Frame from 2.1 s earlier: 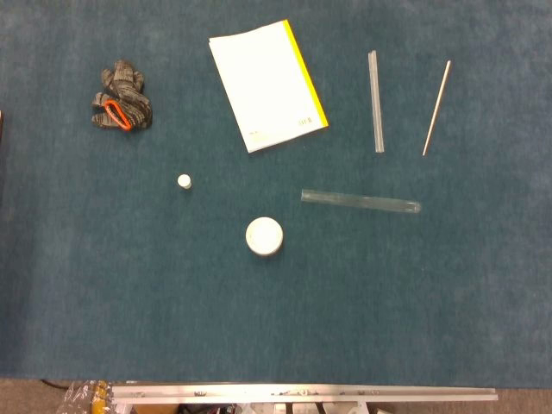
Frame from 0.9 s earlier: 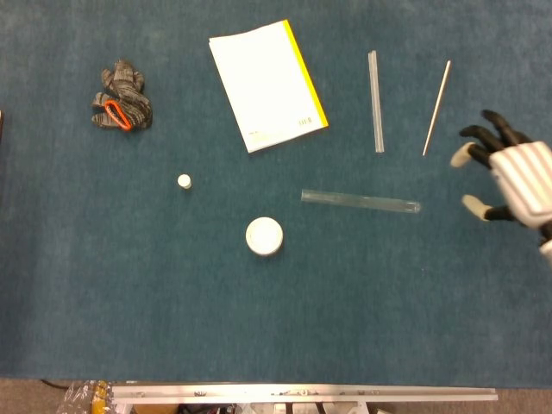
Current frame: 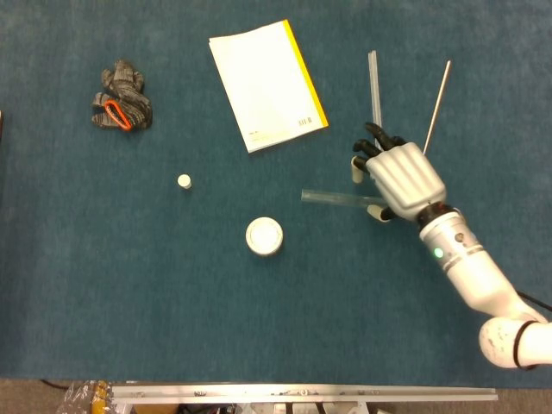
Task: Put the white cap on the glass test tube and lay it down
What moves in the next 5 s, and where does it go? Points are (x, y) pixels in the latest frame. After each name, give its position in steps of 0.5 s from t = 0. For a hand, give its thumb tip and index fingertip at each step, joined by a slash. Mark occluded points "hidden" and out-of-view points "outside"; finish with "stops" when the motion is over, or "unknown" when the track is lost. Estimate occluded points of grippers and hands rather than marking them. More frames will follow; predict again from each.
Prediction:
glass test tube: (361, 202) (362, 200) (363, 198) (367, 192) (383, 170) (411, 146) (440, 140) (458, 137) (464, 137) (468, 137) (472, 137)
left robot hand: outside outside outside outside (3, 196)/(6, 149) (62, 193)/(72, 153) (136, 194)/(152, 165) (171, 188)/(187, 164) (176, 187)/(190, 164) (178, 189)/(190, 168) (179, 188)/(189, 170)
right robot hand: (369, 208)/(357, 180) (362, 206)/(354, 186) (359, 205)/(352, 190) (361, 199)/(355, 187) (374, 180)/(368, 167) (401, 157)/(396, 143) (430, 150)/(426, 136) (448, 147)/(444, 133) (454, 147)/(450, 132) (457, 147)/(453, 133) (461, 146)/(457, 132)

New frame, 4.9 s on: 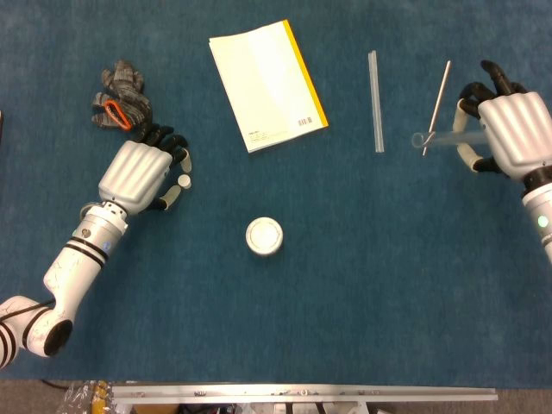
glass test tube: (471, 138) (477, 136) (481, 136) (472, 136) (419, 142) (352, 148) (313, 143) (277, 139) (249, 138) (226, 140) (215, 140)
small white cap: (185, 182) (185, 182) (185, 181) (178, 173) (152, 144) (142, 114) (143, 103) (152, 103) (164, 107) (172, 111) (178, 120)
left robot hand: (179, 188)/(188, 170) (181, 189)/(191, 172) (182, 189)/(190, 173) (176, 181)/(182, 166) (150, 153)/(156, 135) (140, 124)/(146, 104) (141, 112)/(147, 93) (150, 113)/(155, 93) (162, 118)/(167, 97) (169, 122)/(175, 101) (175, 130)/(182, 110)
right robot hand: (460, 147)/(456, 132) (466, 146)/(462, 131) (470, 146)/(466, 131) (459, 145)/(456, 129) (405, 149)/(401, 132) (340, 155)/(336, 140) (303, 149)/(299, 132) (268, 145)/(264, 128) (243, 145)/(238, 128) (221, 147)/(217, 130) (208, 147)/(204, 129)

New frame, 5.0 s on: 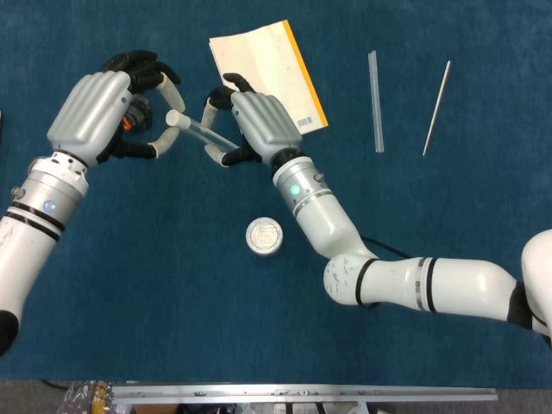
glass test tube: (215, 140) (211, 141) (215, 136) (212, 137) (211, 136) (211, 137) (209, 137) (211, 135) (228, 132) (253, 141) (259, 163)
small white cap: (178, 120) (179, 116) (170, 116) (176, 119) (179, 121) (180, 121) (182, 120) (184, 120) (190, 124) (208, 146) (212, 175)
left robot hand: (175, 130)/(182, 110) (176, 127)/(182, 107) (167, 125)/(173, 105) (174, 129)/(180, 110) (178, 131)/(184, 111) (180, 131)/(186, 112) (182, 130)/(188, 111) (180, 130)/(187, 101) (162, 129)/(175, 61) (128, 127)/(146, 60) (98, 133)/(116, 67)
right robot hand: (208, 147)/(204, 129) (205, 148)/(202, 130) (208, 144)/(204, 127) (206, 145)/(203, 128) (205, 145)/(203, 128) (205, 146)/(202, 128) (202, 145)/(200, 127) (204, 143)/(201, 125) (223, 141)/(218, 123) (254, 150)/(250, 135) (264, 170)/(260, 157)

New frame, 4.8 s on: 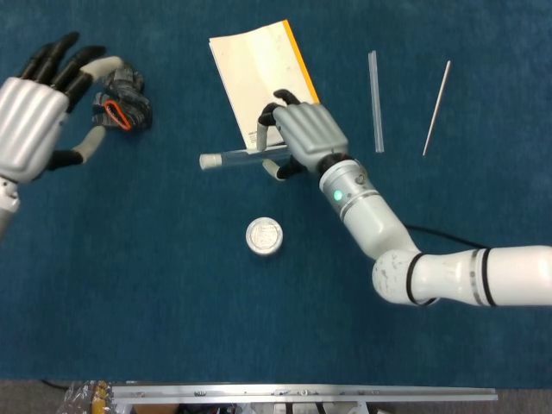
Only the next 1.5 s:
glass test tube: (258, 155) (261, 175) (262, 170) (263, 167)
small white cap: (210, 160) (213, 196) stops
left robot hand: (102, 129)/(120, 62) (92, 139)/(109, 74) (91, 141)/(106, 77) (77, 137)/(90, 71)
right robot hand: (265, 162)/(261, 148) (263, 182)/(258, 170) (266, 181)/(247, 145) (307, 150)/(283, 94)

